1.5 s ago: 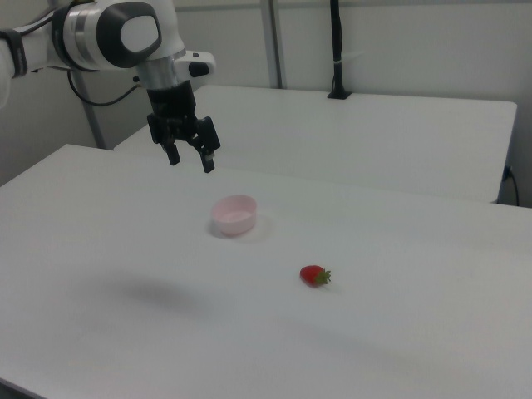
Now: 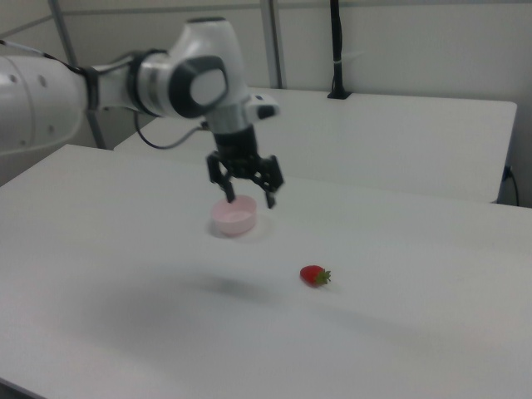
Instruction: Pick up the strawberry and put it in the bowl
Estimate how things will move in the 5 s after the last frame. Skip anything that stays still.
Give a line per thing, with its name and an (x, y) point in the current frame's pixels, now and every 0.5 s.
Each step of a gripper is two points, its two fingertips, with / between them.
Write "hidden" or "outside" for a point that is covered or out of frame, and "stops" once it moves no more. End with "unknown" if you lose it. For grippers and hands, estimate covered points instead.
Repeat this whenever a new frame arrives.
red strawberry: (314, 275) (314, 275) (314, 275) (314, 272) (312, 264) (290, 238) (253, 207) (237, 202) (236, 208) (236, 214) (236, 216)
gripper: (271, 206)/(234, 202) (316, 244)/(275, 246) (323, 262)/(284, 273) (325, 271)/(300, 281) (324, 270)/(305, 277) (303, 240)/(285, 244) (257, 210)/(240, 210) (246, 203)/(232, 201) (242, 216)/(227, 214) (248, 203)/(220, 200) (220, 186)/(188, 183)

